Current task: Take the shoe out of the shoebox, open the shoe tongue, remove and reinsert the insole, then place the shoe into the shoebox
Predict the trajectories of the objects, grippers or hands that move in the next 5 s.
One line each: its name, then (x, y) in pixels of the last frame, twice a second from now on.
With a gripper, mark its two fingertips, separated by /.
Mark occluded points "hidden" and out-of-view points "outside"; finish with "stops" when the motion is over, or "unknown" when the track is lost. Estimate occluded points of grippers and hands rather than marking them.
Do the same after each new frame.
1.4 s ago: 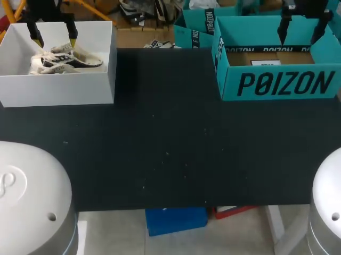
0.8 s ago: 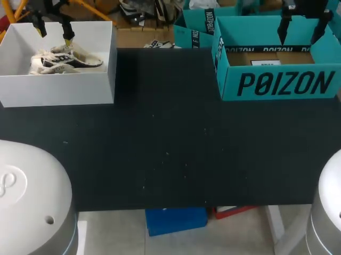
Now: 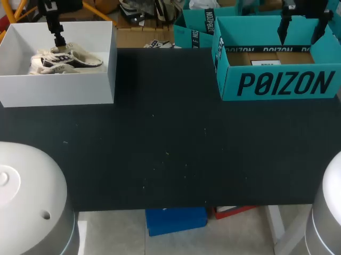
black and white canvas shoe: (62, 76) (62, 76) (62, 76) (62, 76) (62, 76) (62, 76) (61, 72) (61, 64) (69, 52) (97, 53) (134, 84)
robot's left gripper: (58, 29)/(63, 48) (55, 38)/(49, 54) (54, 52)/(49, 63) (62, 58)/(59, 66) (61, 64)/(58, 70) (64, 73)/(63, 78) (67, 73)/(67, 74) (66, 61)/(66, 61) (71, 43)/(71, 43) (104, 43)/(104, 43) (140, 74)/(140, 75)

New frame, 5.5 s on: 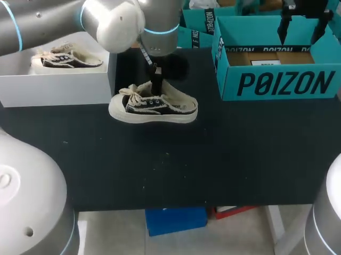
black and white canvas shoe: (153, 104) (155, 118) (156, 126) stops
robot's left gripper: (158, 96)/(158, 97) (160, 115)/(160, 116) (162, 109)/(161, 119) (153, 92)/(151, 112) (121, 97)/(119, 119) (110, 101)/(107, 124) stops
robot's right gripper: (283, 44)/(310, 43) (283, 44)/(310, 43) (283, 44)/(310, 43) (283, 43)/(310, 43) (283, 43)/(310, 43) (283, 43)/(310, 43) (276, 31)/(302, 28) (243, 24)/(266, 11) (244, 29)/(257, 10) (232, 47)/(232, 24) (228, 61)/(219, 35)

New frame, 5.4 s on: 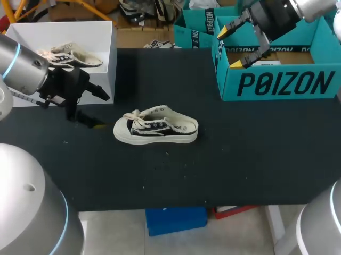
robot's right gripper: (229, 67)/(218, 42) (221, 87)/(213, 61) (222, 88)/(214, 62) (216, 93)/(210, 68) (199, 109)/(198, 86) (189, 124)/(191, 102) (183, 135)/(187, 115) (181, 138)/(185, 118) (180, 139)/(183, 120) (178, 143)/(182, 124) (178, 141)/(181, 123)

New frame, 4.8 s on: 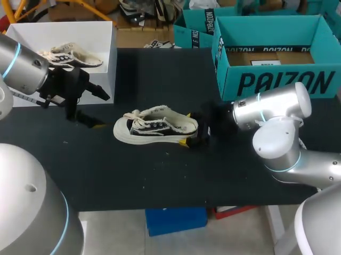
robot's left gripper: (108, 101)/(106, 124) (108, 101)/(106, 124) (120, 104)/(124, 125) (124, 105)/(134, 124) (126, 107)/(144, 118) (139, 104)/(164, 108) (144, 104)/(170, 107) (149, 107)/(174, 113) (147, 112)/(172, 120) (146, 115)/(170, 124) (154, 120)/(164, 124)

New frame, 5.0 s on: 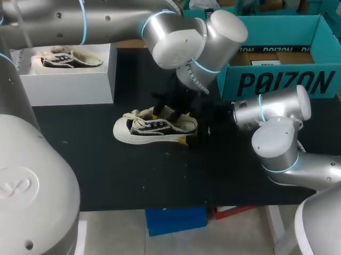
robot's left gripper: (154, 120)/(164, 124) (162, 120)/(162, 120) (158, 108)/(159, 109) (146, 105)/(147, 105) (142, 102)/(142, 102) (130, 108)/(131, 108) (125, 113)/(125, 113) (123, 110)/(131, 108) (127, 93)/(150, 95) (155, 91)/(159, 93) (158, 97)/(158, 97)

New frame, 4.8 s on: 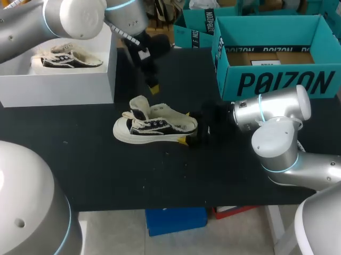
robot's left gripper: (157, 93)/(157, 93) (162, 101)/(162, 101) (159, 104)/(159, 104) (159, 101)/(159, 101) (160, 110)/(160, 110) (162, 117)/(162, 117) (162, 126)/(162, 126) (164, 131)/(164, 131) (166, 136)/(166, 136) stops

